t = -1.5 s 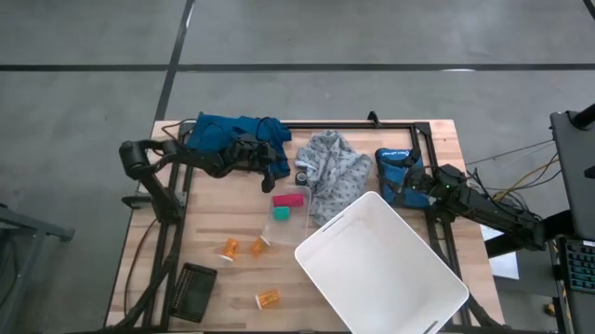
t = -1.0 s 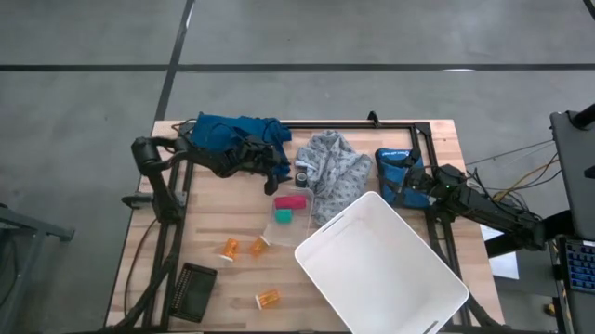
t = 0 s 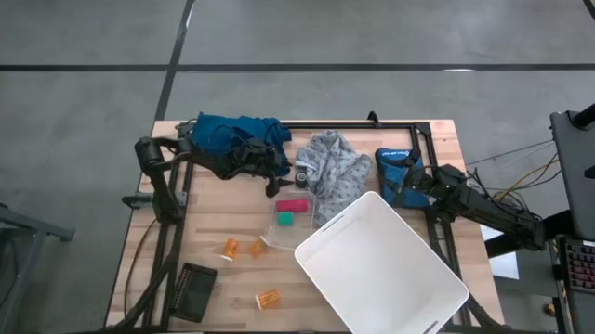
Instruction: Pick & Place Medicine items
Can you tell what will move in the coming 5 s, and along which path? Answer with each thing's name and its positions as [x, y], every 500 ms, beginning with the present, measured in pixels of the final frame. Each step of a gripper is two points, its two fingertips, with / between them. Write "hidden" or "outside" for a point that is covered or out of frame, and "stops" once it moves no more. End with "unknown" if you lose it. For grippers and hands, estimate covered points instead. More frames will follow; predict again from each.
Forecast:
pink thread spool: [292, 205] [292, 205] [292, 205] [292, 205] [292, 205] [292, 205] [293, 206] [294, 209] [296, 211] [298, 214] [299, 215]
orange pill bottle: [258, 246] [258, 246] [258, 246] [258, 246] [258, 246] [258, 246] [258, 246] [255, 246] [250, 247] [245, 247] [244, 248]
robot's left gripper: [293, 167]/[294, 183] [292, 166]/[293, 183] [289, 161]/[292, 177] [293, 160]/[294, 175] [293, 164]/[293, 178] [295, 167]/[295, 183] [298, 169]/[298, 185] [304, 171]/[303, 187] stops

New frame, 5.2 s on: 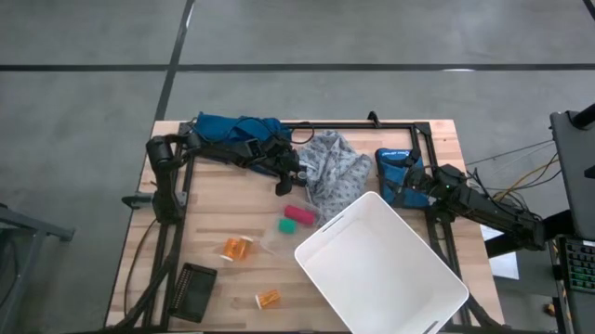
black thread spool: [301, 177] [301, 176] [294, 171] [282, 178] [274, 193] [275, 210] [276, 227] [276, 231] [276, 235] [275, 238] [273, 240]
robot's left gripper: [301, 174]/[301, 183] [301, 173]/[301, 182] [295, 166]/[296, 175] [279, 170]/[280, 181] [271, 188]/[271, 200] [274, 203]/[273, 215] [276, 219]/[274, 231] [276, 225]/[274, 237] [278, 227]/[276, 238] [279, 232]/[277, 243] [279, 234]/[276, 246]

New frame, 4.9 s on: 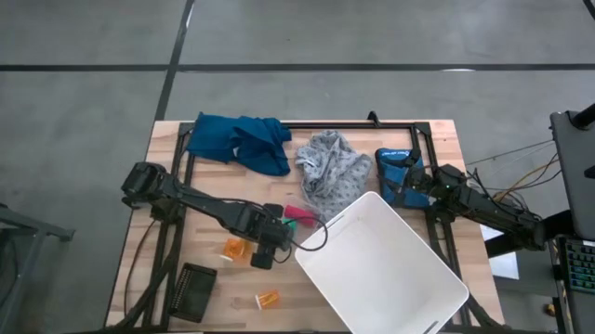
robot's left gripper: [279, 234]/[277, 245] [279, 234]/[276, 246] [279, 231]/[276, 246] [281, 228]/[278, 243] [283, 218]/[283, 234] [256, 200]/[263, 214] [233, 199]/[243, 210] [222, 218]/[234, 226] [218, 230]/[230, 237] [216, 247]/[229, 252] [219, 250]/[231, 255]

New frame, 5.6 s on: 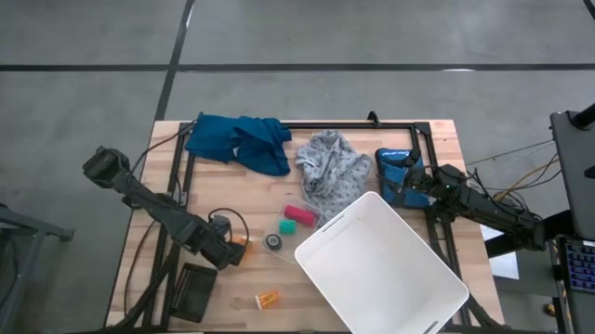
orange pill bottle: [230, 250] [230, 250] [230, 250] [230, 250] hidden [215, 256] [215, 250] [215, 250] [216, 250] [219, 246] [221, 244]
robot's left gripper: [222, 247]/[233, 253] [222, 250]/[234, 255] [221, 252]/[233, 256] [222, 252]/[231, 256] [213, 253]/[224, 256] [211, 254]/[223, 254] [209, 254]/[221, 250] [210, 255]/[222, 251] [209, 255]/[223, 250] [208, 255]/[224, 250] [213, 253]/[228, 247]

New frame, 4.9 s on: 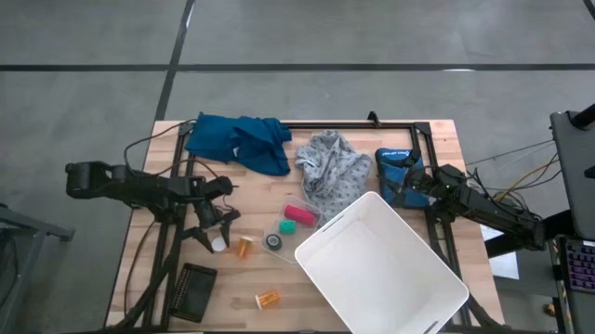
robot's left gripper: [213, 253]/[228, 248] [215, 251]/[230, 245] [207, 232]/[223, 228] [206, 225]/[224, 224] [208, 231]/[228, 231] [210, 236]/[231, 235] [210, 245]/[230, 243] [210, 245]/[230, 244] [212, 244]/[229, 243] stops

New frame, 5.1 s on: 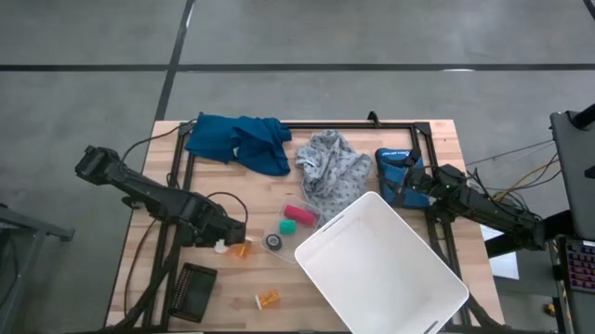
orange pill bottle: [224, 246] [221, 246] [199, 263] hidden hidden hidden hidden hidden hidden hidden hidden
black mesh basket: [192, 292] [192, 292] [192, 292] [192, 292] [192, 292] [192, 292] [192, 292] [192, 289] [191, 282] [192, 275] [192, 270]
robot's left gripper: [217, 246]/[230, 245] [214, 245]/[229, 244] [191, 260]/[206, 260] [179, 273]/[195, 274] [182, 274]/[197, 275] [184, 276]/[199, 277] [184, 274]/[198, 275] [183, 273]/[198, 275] [183, 266]/[197, 267] [186, 254]/[199, 256] [187, 249]/[200, 250]

